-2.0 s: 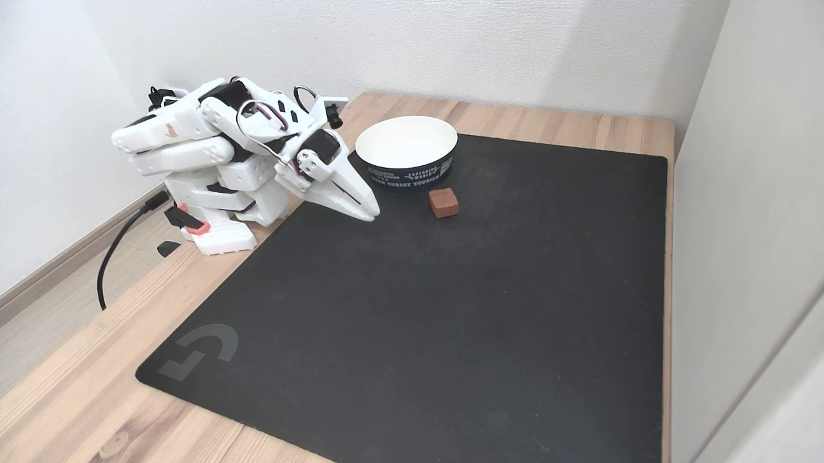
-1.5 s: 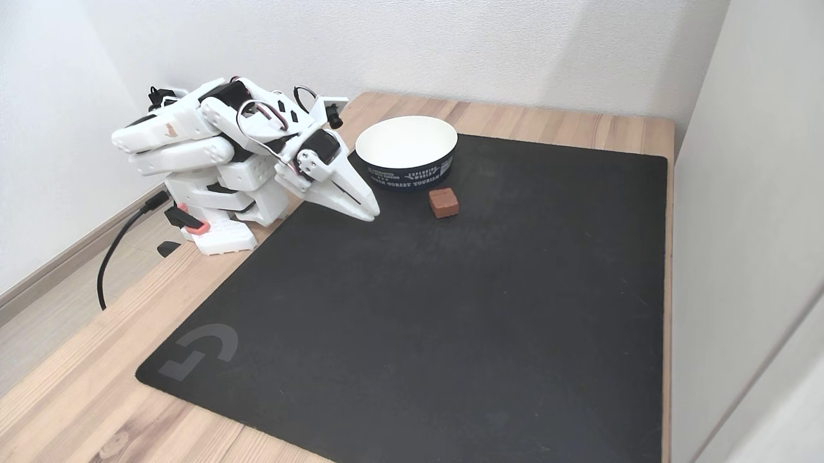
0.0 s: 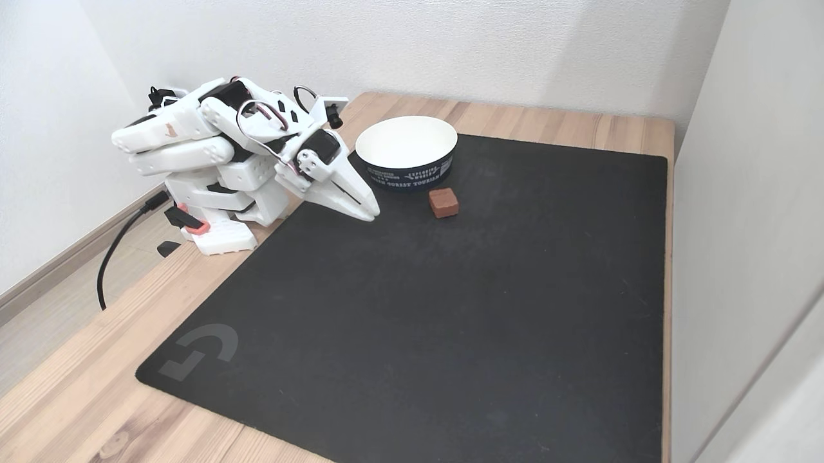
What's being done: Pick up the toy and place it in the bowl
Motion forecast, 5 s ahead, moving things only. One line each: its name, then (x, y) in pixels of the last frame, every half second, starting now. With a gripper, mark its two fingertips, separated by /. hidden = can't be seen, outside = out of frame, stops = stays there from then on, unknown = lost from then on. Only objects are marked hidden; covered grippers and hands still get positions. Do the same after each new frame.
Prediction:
gripper: (375, 218)/(375, 218) (375, 218)/(375, 218) (375, 218)/(375, 218) (373, 220)/(373, 219) (381, 185)/(381, 185) (426, 165)/(427, 165) (444, 175)/(445, 175) (444, 179)/(444, 179) (441, 190)/(441, 190) stops

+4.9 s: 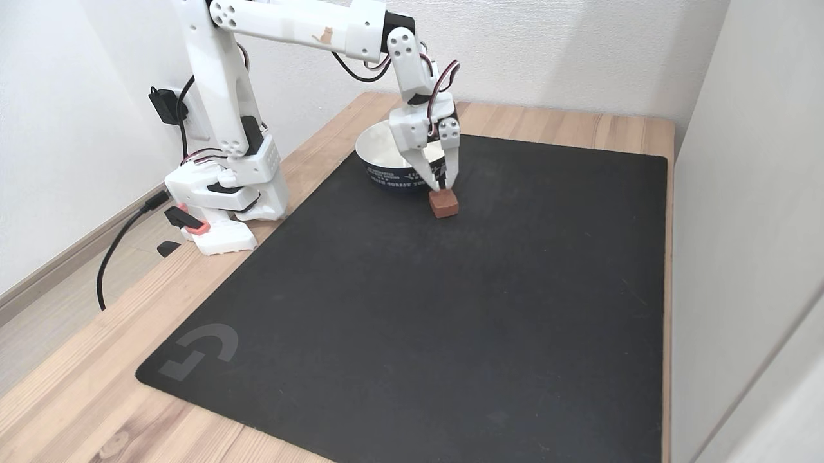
brown toy block: (444, 203) (444, 203) (444, 203) (444, 203) (444, 203) (444, 203) (444, 203) (445, 202) (448, 198) (459, 129) (420, 126)
gripper: (441, 191)/(441, 190) (441, 191)/(441, 191) (431, 194)/(466, 185) (423, 195)/(458, 188) (418, 206)/(453, 201) (420, 216)/(455, 211) (421, 216)/(456, 212) (424, 216)/(432, 215) (429, 213)/(436, 212) (462, 131)/(468, 127) (415, 136)/(420, 132)

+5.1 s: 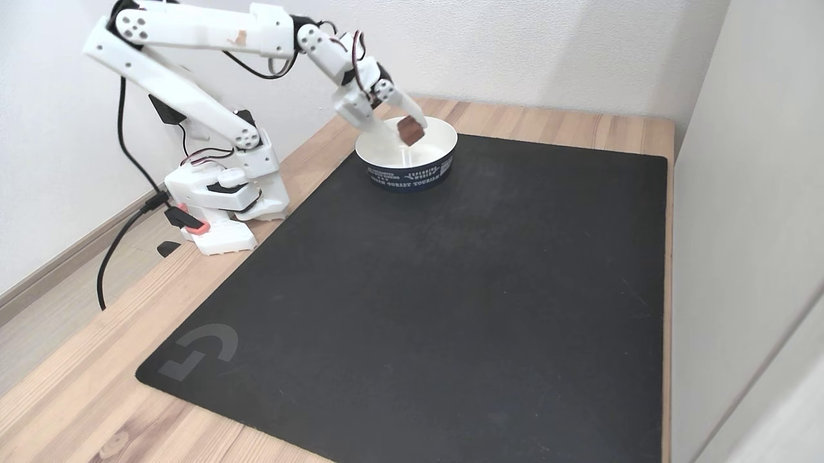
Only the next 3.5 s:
brown toy block: (409, 130) (414, 142) (425, 156) stops
gripper: (409, 141)/(414, 137) (406, 144)/(424, 130) (430, 101)/(431, 100) (394, 159)/(394, 158) (382, 213)/(383, 212) (375, 223)/(375, 223) stops

